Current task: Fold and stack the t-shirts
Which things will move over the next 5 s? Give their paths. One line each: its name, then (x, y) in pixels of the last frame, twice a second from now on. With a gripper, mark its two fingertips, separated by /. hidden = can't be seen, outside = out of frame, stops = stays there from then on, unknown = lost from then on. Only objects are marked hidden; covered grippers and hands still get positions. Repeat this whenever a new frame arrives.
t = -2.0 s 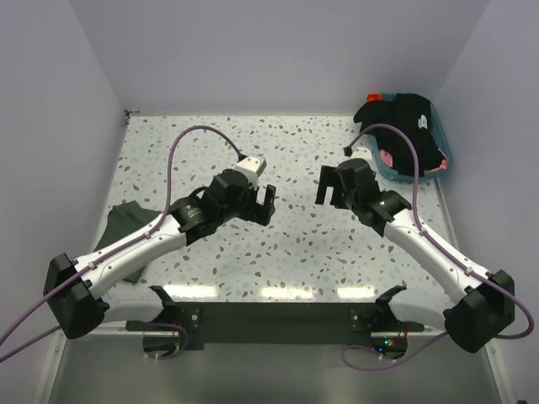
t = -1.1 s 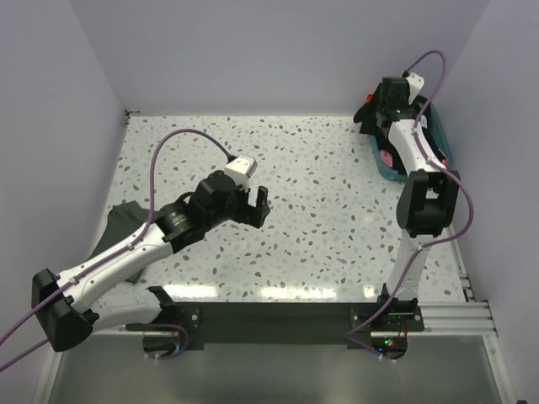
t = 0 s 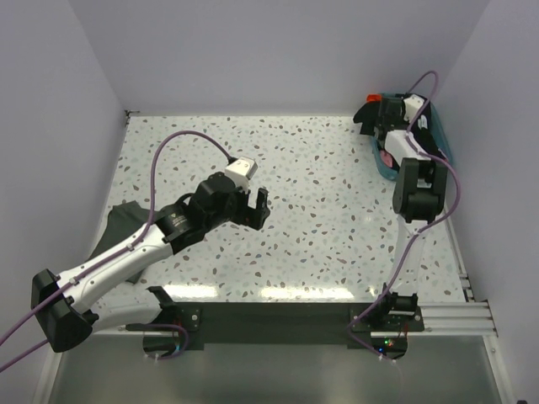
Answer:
black t-shirt: (403, 130) (401, 130) (401, 140) (353, 125) (319, 133) (273, 185) (267, 188) (263, 189) (268, 188) (274, 187) (274, 192)
robot's left gripper: (242, 199)/(269, 211) (242, 199)/(269, 211) (242, 199)/(269, 211) (232, 193)/(261, 202) (224, 190)/(254, 195) (218, 210)/(245, 209) (218, 248)/(240, 246) (234, 243)/(251, 241) (219, 212)/(219, 212) (197, 195)/(197, 195) (197, 237)/(210, 229)
robot's right gripper: (396, 134)/(396, 134) (406, 133)/(406, 133) (405, 116)/(405, 116) (365, 76)/(365, 76) (315, 38)/(315, 38) (332, 135)/(339, 138) (316, 182)/(334, 188) (312, 204)/(326, 206) (346, 178)/(346, 178) (379, 177)/(379, 177) (364, 204)/(372, 208)

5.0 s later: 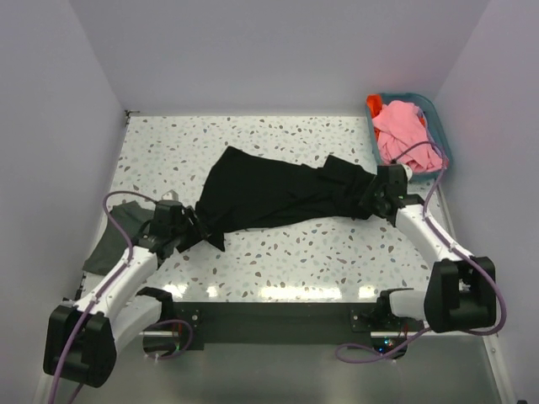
black t-shirt: (274, 192) (274, 192) (274, 192) (274, 194) (275, 199) (275, 199) (276, 196) (278, 196) (275, 205) (275, 205) (275, 200)
robot's left gripper: (196, 240)/(210, 232) (189, 247)/(205, 234) (185, 242)/(202, 229) (194, 242)/(210, 231) (211, 252)/(226, 245) (221, 261)/(234, 255) (216, 243)/(216, 243) (173, 206)/(173, 206) (176, 216)/(176, 216) stops
robot's right gripper: (362, 203)/(370, 207) (302, 184)/(315, 185) (295, 194)/(298, 194) (323, 175)/(323, 175) (338, 180)/(338, 180) (336, 184)/(336, 184) (334, 183)/(334, 183) (328, 240)/(334, 241) (324, 225)/(342, 227) (327, 214)/(343, 216) (334, 209)/(334, 209)

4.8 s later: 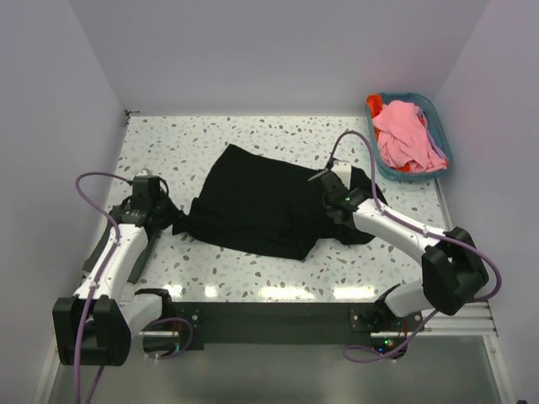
black t-shirt: (275, 205) (276, 194) (299, 163) (285, 179) (262, 131) (268, 143) (271, 166) (271, 177) stops
robot's left gripper: (180, 215)/(180, 215) (172, 197)/(172, 197) (136, 140)/(136, 140) (132, 89)/(132, 89) (162, 31)/(162, 31) (155, 81)/(155, 81) (185, 218)/(185, 218) (178, 219)/(178, 219) (177, 221)/(177, 221) (170, 228)/(170, 228) (169, 229)/(169, 229)
robot's right gripper: (327, 209)/(337, 210) (356, 178)/(357, 178) (423, 124)/(424, 124) (432, 82)/(432, 83) (353, 37)/(354, 37) (368, 76)/(369, 76) (354, 215)/(355, 215) (359, 204)/(371, 210) (332, 201)/(343, 203) (330, 194)/(341, 196) (332, 197)/(334, 198)

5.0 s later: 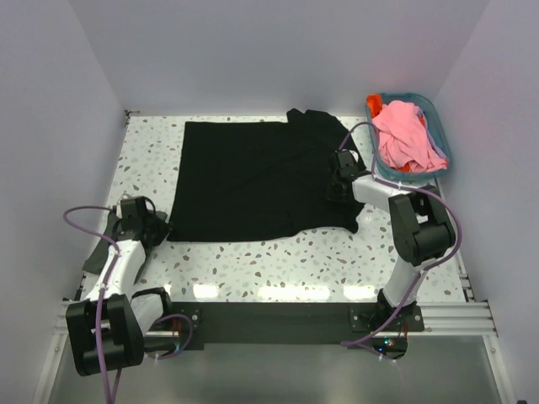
black t-shirt: (269, 178) (267, 178) (266, 173) (266, 168) (269, 166) stops
robot's left gripper: (169, 229)/(169, 229) (168, 229)/(168, 229) (166, 221)/(166, 221) (170, 200)/(170, 200) (178, 179)/(178, 179) (179, 175)/(182, 172) (178, 185)/(181, 182) (182, 188)/(185, 186) (183, 186)/(183, 186) (176, 184)/(177, 183) (179, 197)/(187, 191)
robot's right gripper: (331, 197)/(334, 197) (341, 191)/(341, 191) (353, 182)/(353, 182) (351, 168)/(351, 168) (346, 164)/(346, 164) (345, 158)/(345, 158) (346, 162)/(346, 162) (345, 161)/(345, 161) (345, 161)/(345, 161) (349, 163)/(349, 163) (350, 163)/(350, 163)

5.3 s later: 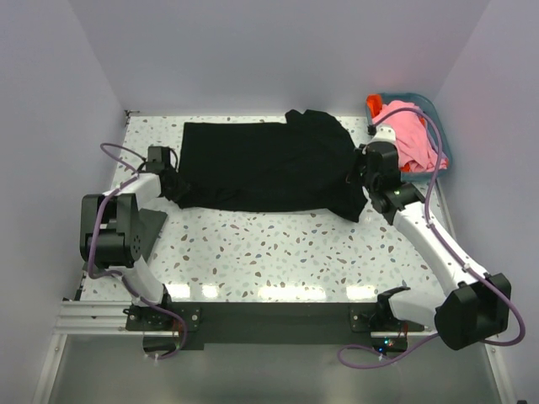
robot's left gripper: (185, 194)/(187, 193) (182, 184)/(182, 184) (173, 205)/(173, 205) (166, 228)/(173, 219) (169, 231)/(175, 223) (171, 223)/(177, 216) (173, 218)/(179, 211) (174, 212)/(179, 207) (178, 210)/(178, 210) (173, 206)/(173, 206) (165, 213)/(165, 213)
robot's right gripper: (350, 166)/(350, 166) (353, 168)/(353, 168) (360, 179)/(360, 179) (361, 201)/(361, 201) (358, 211)/(358, 211) (357, 211)/(357, 211) (355, 211)/(355, 211) (355, 212)/(355, 212) (355, 213)/(355, 213) (360, 204)/(360, 204) (368, 203)/(368, 203)

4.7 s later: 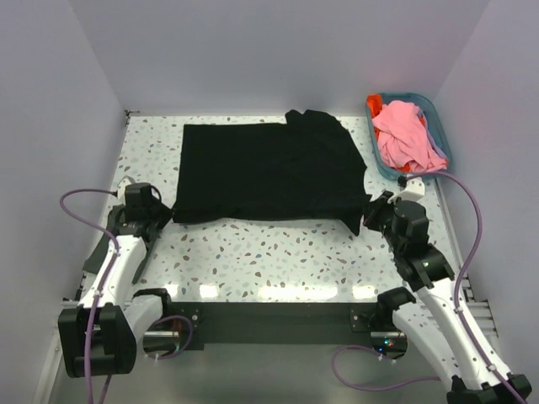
robot's left gripper: (170, 211)/(170, 211) (163, 209)/(163, 209) (174, 182)/(174, 182) (178, 169)/(178, 169) (178, 165)/(178, 165) (180, 167)/(180, 167) (180, 168)/(180, 168) stops
robot's right gripper: (364, 203)/(364, 203) (371, 202)/(371, 202) (357, 181)/(357, 181) (354, 163)/(354, 163) (351, 150)/(351, 150) (350, 151)/(350, 151) (334, 145)/(334, 145) (316, 152)/(316, 152) (306, 162)/(306, 162) (289, 177)/(289, 177) (319, 156)/(319, 156)

